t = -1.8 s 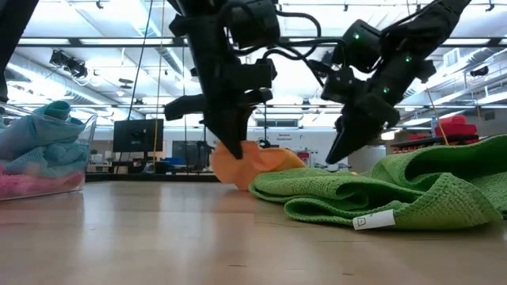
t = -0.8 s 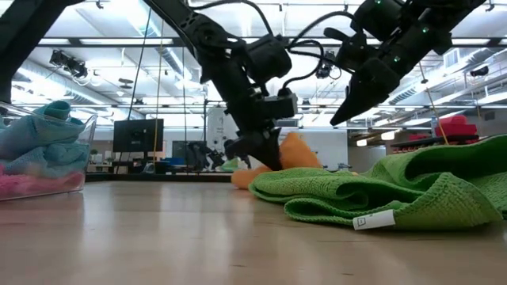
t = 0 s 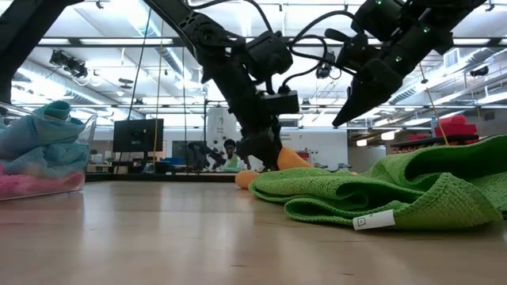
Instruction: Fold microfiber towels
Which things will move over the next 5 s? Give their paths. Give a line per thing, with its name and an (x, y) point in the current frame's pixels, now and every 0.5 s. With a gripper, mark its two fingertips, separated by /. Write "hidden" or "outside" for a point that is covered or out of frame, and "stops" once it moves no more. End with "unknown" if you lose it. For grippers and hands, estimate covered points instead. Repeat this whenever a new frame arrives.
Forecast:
robot's left gripper: (286, 162)/(285, 171) (270, 155)/(265, 158) (287, 154)/(280, 156) (298, 145)/(298, 146) (327, 159)/(327, 159) (333, 165)/(334, 166) (330, 165)/(336, 172) (295, 154)/(295, 156) (299, 160)/(299, 161) (286, 174)/(283, 174) (286, 176)/(285, 176)
robot's right gripper: (335, 125)/(334, 126) (344, 119)/(343, 120) (343, 118)/(342, 119) (342, 117)/(341, 118) (339, 114)/(339, 116) (337, 112)/(336, 114) (337, 111)/(336, 112) (336, 110)/(335, 111) (334, 107)/(333, 108) (347, 97)/(345, 99) (347, 97)/(345, 99)

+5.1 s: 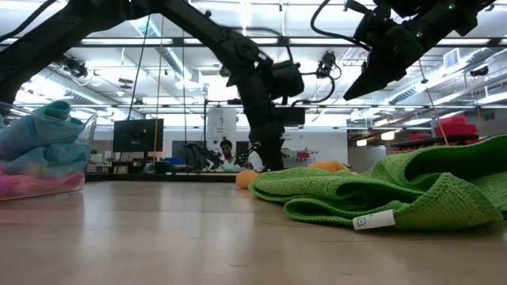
orange microfiber towel: (301, 177) (301, 177) (301, 177) (300, 177) (295, 177) (290, 178) stops
robot's left gripper: (283, 174)/(283, 176) (284, 171)/(283, 172) (282, 179)/(281, 180) (284, 184)/(284, 184) (279, 172)/(279, 172) (266, 169)/(267, 169) (271, 164)/(271, 167) (306, 166)/(308, 167) (326, 172)/(328, 174) (331, 155)/(332, 156) (330, 153)/(335, 154)
robot's right gripper: (346, 97)/(345, 99) (351, 110)/(350, 112) (348, 107)/(347, 108) (346, 105)/(345, 107) (346, 105)/(345, 106) (346, 105)/(345, 106) (346, 105)/(345, 107) (354, 131)/(353, 133) (353, 126)/(352, 128) stops

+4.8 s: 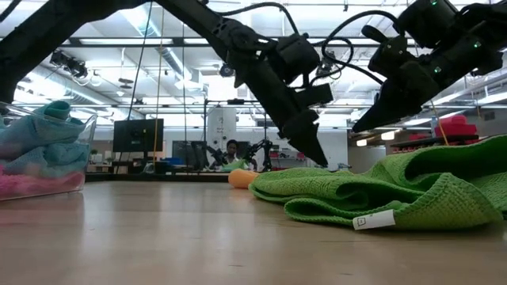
robot's left gripper: (326, 160)/(328, 161) (311, 168)/(316, 168) (313, 180)/(316, 180) (336, 172)/(336, 172) (338, 179)/(338, 180) (340, 165)/(342, 166) (308, 158)/(309, 157) (298, 152)/(298, 150) (289, 162)/(289, 161) (277, 130)/(277, 129) (249, 105)/(249, 103)
robot's right gripper: (354, 129)/(354, 131) (352, 126)/(351, 128) (351, 125)/(350, 127) (351, 125)/(351, 127) (352, 125)/(351, 127) (352, 125)/(351, 127) (359, 143)/(360, 144) (345, 167)/(350, 169) (334, 180)/(341, 182) (336, 187)/(343, 188) (343, 192)/(345, 192)

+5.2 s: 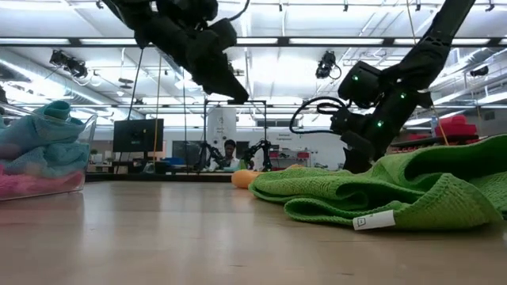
orange microfiber towel: (294, 178) (316, 173) (337, 170) (342, 171) (338, 170) (333, 172) (327, 174) stops
robot's left gripper: (247, 99)/(247, 97) (246, 101)/(246, 99) (243, 104)/(243, 102) (241, 106)/(241, 104) (258, 142)/(258, 141) (277, 162)/(279, 162) (278, 164)/(280, 164) (277, 164)/(279, 164) (281, 148)/(282, 148) (289, 137)/(290, 137) (260, 146)/(261, 146)
robot's right gripper: (344, 191)/(344, 191) (359, 162)/(359, 162) (359, 164)/(359, 164) (358, 168)/(358, 167) (352, 171)/(352, 170) (340, 170)/(340, 169) (329, 185)/(328, 185) (317, 172)/(315, 173) (326, 133)/(326, 136) (315, 158)/(315, 157) (293, 160)/(293, 160)

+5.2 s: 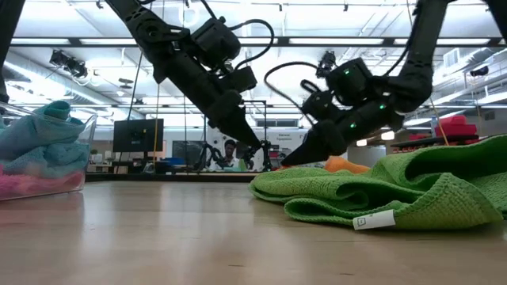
orange microfiber towel: (329, 176) (329, 177) (331, 177) (333, 178) (335, 179) (337, 180) (337, 180) (337, 180) (337, 180) (342, 176) (346, 162)
robot's right gripper: (282, 165)/(282, 165) (282, 189)/(282, 188) (286, 153)/(286, 155) (303, 159)/(298, 163) (301, 191)/(296, 193) (317, 139)/(310, 144) (377, 170)/(355, 163) (371, 193)/(339, 173) (354, 200)/(332, 183) (339, 193)/(338, 192) (345, 161)/(345, 161)

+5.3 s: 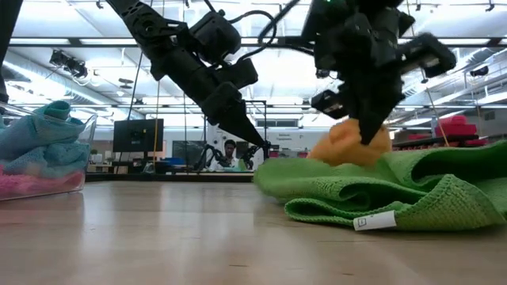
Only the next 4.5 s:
orange microfiber towel: (349, 154) (362, 136) (359, 157) (348, 159) (337, 162) (334, 164) (333, 164) (331, 164) (328, 163) (325, 163)
robot's left gripper: (263, 143)/(263, 143) (262, 144)/(262, 144) (265, 141)/(265, 141) (267, 140)/(266, 140) (266, 141)/(266, 141) (278, 159)/(278, 159) (274, 154)/(274, 154) (292, 176)/(294, 176) (292, 181)/(296, 182) (290, 184)/(294, 185)
robot's right gripper: (360, 143)/(360, 143) (375, 111)/(374, 112) (367, 141)/(366, 142) (350, 158)/(350, 158) (333, 155)/(333, 156) (333, 160)/(333, 161) (332, 160)/(331, 160) (329, 159)/(328, 159) (327, 155)/(326, 156) (319, 150)/(319, 150)

